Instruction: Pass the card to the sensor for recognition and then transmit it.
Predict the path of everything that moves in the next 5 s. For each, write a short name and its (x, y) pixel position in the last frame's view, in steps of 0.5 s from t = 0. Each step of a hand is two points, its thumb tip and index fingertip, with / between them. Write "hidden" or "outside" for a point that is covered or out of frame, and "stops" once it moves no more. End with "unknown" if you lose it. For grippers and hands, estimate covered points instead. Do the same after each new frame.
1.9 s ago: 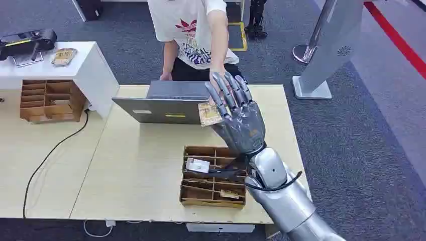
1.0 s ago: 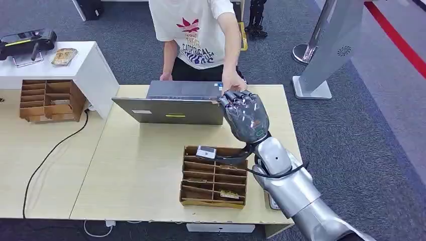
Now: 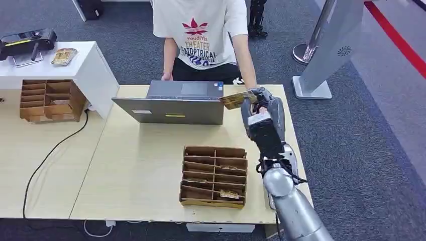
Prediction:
gold card: (238, 100) (263, 103) (283, 130) (292, 148) (296, 150) (294, 165) (293, 177) (293, 184) (286, 189) (280, 190) (282, 186)
robot hand: (247, 101)/(250, 95) (273, 103)/(280, 101) (292, 131)/(298, 128) (299, 150)/(306, 146) (304, 151)/(310, 148) (302, 166)/(308, 162) (301, 177)/(306, 173) (300, 184)/(304, 179) (294, 188)/(298, 182) (289, 188)/(293, 181) (288, 185)/(292, 177)
human hand on the right: (247, 120)/(255, 125) (252, 130)/(264, 133) stops

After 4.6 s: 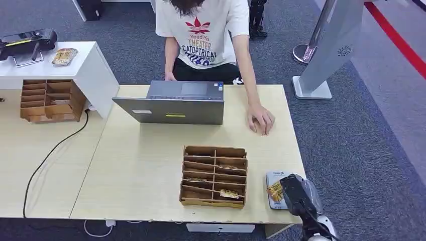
gold card: (280, 190) (282, 185) (285, 179) (286, 178) (285, 178) (285, 181) stops
robot hand: (288, 188)/(292, 181) (288, 184)/(292, 177) (288, 180)/(291, 172) (288, 178)/(291, 170) (287, 178)/(291, 170) (287, 181)/(290, 173) stops

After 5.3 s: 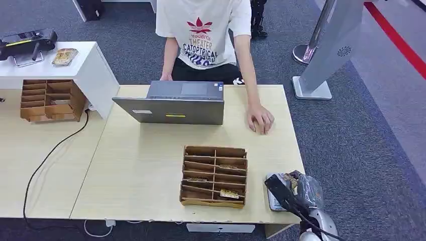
gold card: (285, 183) (285, 183) (285, 183) (285, 183) (285, 183) (285, 183) (285, 183) (285, 183) (297, 164) (306, 153) (286, 135)
robot hand: (287, 182)/(290, 174) (287, 182)/(290, 174) (287, 182)/(290, 174) (287, 182)/(290, 174) (287, 182)/(290, 174) (287, 182)/(290, 175) (287, 182)/(290, 175) (287, 182)/(291, 175) (304, 166)/(307, 160) (317, 157)/(320, 152) (298, 138)/(301, 132)

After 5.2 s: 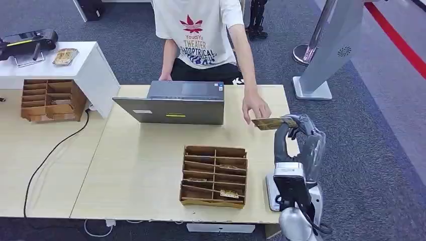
gold card: (272, 123) (244, 80) (239, 66) (236, 71) hidden hidden hidden (242, 117) stops
robot hand: (284, 126)/(286, 120) (256, 80)/(257, 73) (244, 67)/(250, 59) (238, 73)/(243, 64) (232, 108)/(242, 65) (234, 127)/(243, 79) (238, 142)/(244, 95) (242, 157)/(246, 112) (231, 169)/(238, 125) (217, 180)/(227, 138) (217, 176)/(223, 141)
human hand on the right: (248, 123)/(259, 123) (231, 71)/(230, 93) (227, 67)/(228, 81) (232, 70)/(228, 81) (244, 98)/(247, 106) (242, 101)/(247, 108) (237, 98)/(242, 105) (232, 96)/(237, 101) (218, 87)/(222, 94) (202, 77)/(206, 87) (201, 78)/(204, 87)

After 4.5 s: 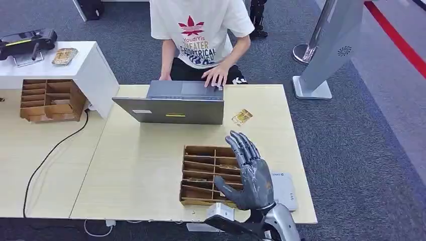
robot hand: (217, 180)/(227, 138) (217, 176)/(223, 141) (217, 173)/(219, 145) (218, 170)/(217, 149) (219, 166)/(219, 155) (222, 167)/(222, 152) (227, 168)/(228, 148) (232, 167)/(232, 153) (229, 170)/(229, 156) (228, 172)/(227, 158) (226, 174)/(225, 161)
human hand on the right: (202, 77)/(206, 87) (201, 78)/(204, 87) (200, 78)/(203, 87) (199, 79)/(202, 87) (200, 79)/(202, 87) (202, 77)/(204, 85) (201, 79)/(203, 87) (201, 79)/(202, 85) (197, 17)/(200, 15) (197, 24)/(200, 25) (198, 48)/(201, 55)

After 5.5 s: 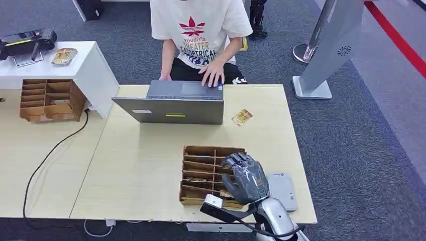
gold card: (242, 117) (242, 117) (242, 117) (242, 117) (242, 117) (244, 117) (242, 111) (238, 106) (240, 107) stops
gold card: (230, 170) (231, 170) (232, 170) (232, 170) (233, 167) (234, 159) (241, 145) (243, 133) (242, 110) (229, 85) (230, 68)
robot hand: (224, 176)/(223, 163) (226, 173)/(225, 162) (227, 171)/(227, 164) (229, 169)/(228, 164) (229, 166)/(228, 160) (231, 157)/(231, 152) (239, 143)/(240, 139) (243, 132)/(244, 128) (240, 109)/(241, 104) (224, 84)/(224, 78) (219, 63)/(220, 57)
human hand on the right: (199, 73)/(202, 85) (194, 76)/(199, 87) (194, 76)/(198, 88) (203, 79)/(209, 91) (234, 107)/(246, 115) (244, 114)/(251, 119) (242, 109)/(248, 114) (236, 108)/(243, 111) (235, 100)/(241, 104) (220, 75)/(227, 82) (223, 65)/(227, 74)

